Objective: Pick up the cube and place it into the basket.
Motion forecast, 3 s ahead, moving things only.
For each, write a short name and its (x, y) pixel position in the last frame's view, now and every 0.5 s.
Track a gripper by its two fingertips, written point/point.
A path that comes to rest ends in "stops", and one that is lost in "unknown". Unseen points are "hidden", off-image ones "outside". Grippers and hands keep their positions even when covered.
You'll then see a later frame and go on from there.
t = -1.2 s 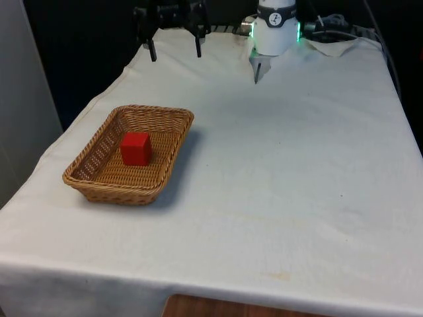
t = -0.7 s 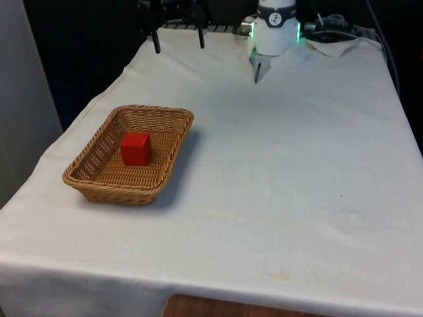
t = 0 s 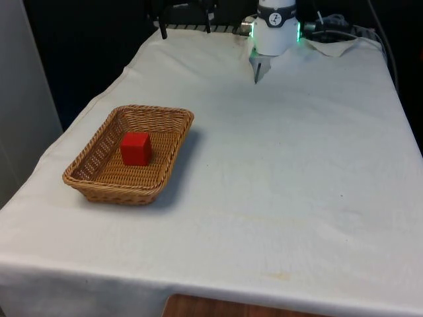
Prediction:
robot gripper: (165, 38)/(209, 32) (174, 31)/(218, 25) (198, 29)/(245, 21) (216, 30)/(264, 22) (232, 32)/(280, 23) (243, 33)/(292, 24) (243, 33)/(292, 24)

